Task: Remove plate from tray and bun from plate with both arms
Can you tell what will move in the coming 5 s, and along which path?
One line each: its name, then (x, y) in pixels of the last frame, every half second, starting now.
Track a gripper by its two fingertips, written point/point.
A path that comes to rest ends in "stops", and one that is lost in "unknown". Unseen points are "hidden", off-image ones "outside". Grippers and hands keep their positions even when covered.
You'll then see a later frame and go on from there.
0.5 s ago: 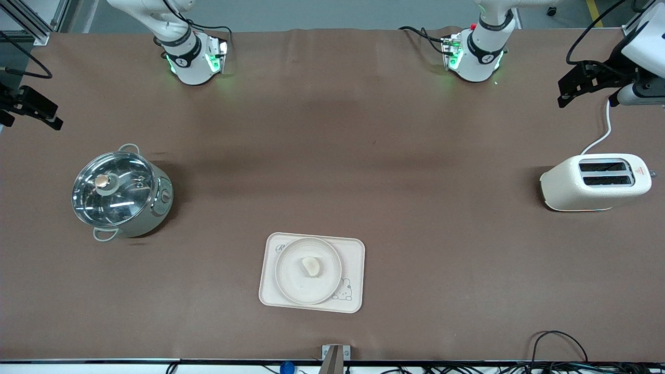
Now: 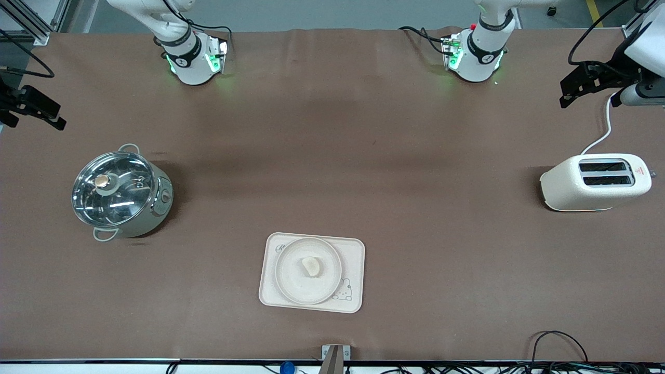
round cream plate: (309, 270) (309, 270) (309, 270) (309, 270) (309, 270) (309, 270) (323, 257) (334, 226) (319, 194) stops
small pale bun: (311, 267) (311, 267) (311, 267) (311, 267) (311, 267) (311, 267) (325, 252) (337, 221) (323, 190) stops
robot's left gripper: (563, 105)/(609, 104) (561, 109)/(607, 108) (558, 113)/(604, 112) (556, 118)/(601, 117) (554, 118)/(600, 117) (553, 119)/(598, 118) (552, 119)/(597, 119) (549, 119)/(594, 119) (494, 153)/(532, 148) (414, 196)/(445, 185) (348, 209)/(374, 194)
robot's right gripper: (18, 124)/(62, 126) (57, 147)/(95, 146) (162, 208)/(191, 210) (247, 240)/(273, 243) (269, 257)/(289, 260) (275, 267)/(282, 268) (285, 268)/(287, 268) (303, 227)/(305, 227) (291, 196)/(293, 196) (283, 197)/(297, 196) (267, 203)/(292, 202)

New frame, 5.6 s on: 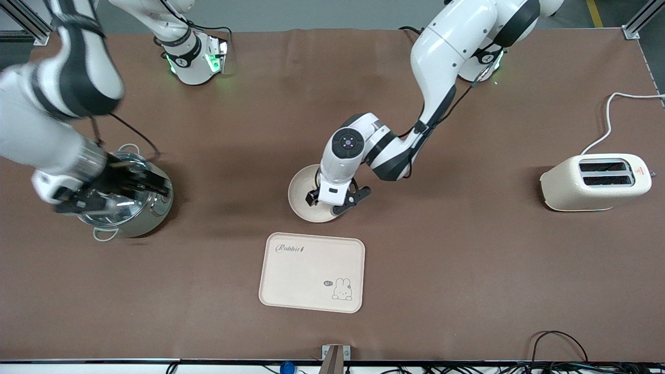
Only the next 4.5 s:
robot's left gripper: (314, 202)/(336, 189) (311, 193)/(327, 183) (316, 194)/(322, 190) (371, 223)/(378, 216) (454, 238)/(462, 230) (469, 238)/(479, 228) (470, 248)/(489, 228) (500, 243)/(529, 226) (550, 184)/(594, 176) (561, 120)/(609, 119)
robot's right gripper: (133, 195)/(164, 193) (14, 138)/(60, 137) outside/(46, 136) outside/(47, 138) (1, 140)/(47, 140) stops

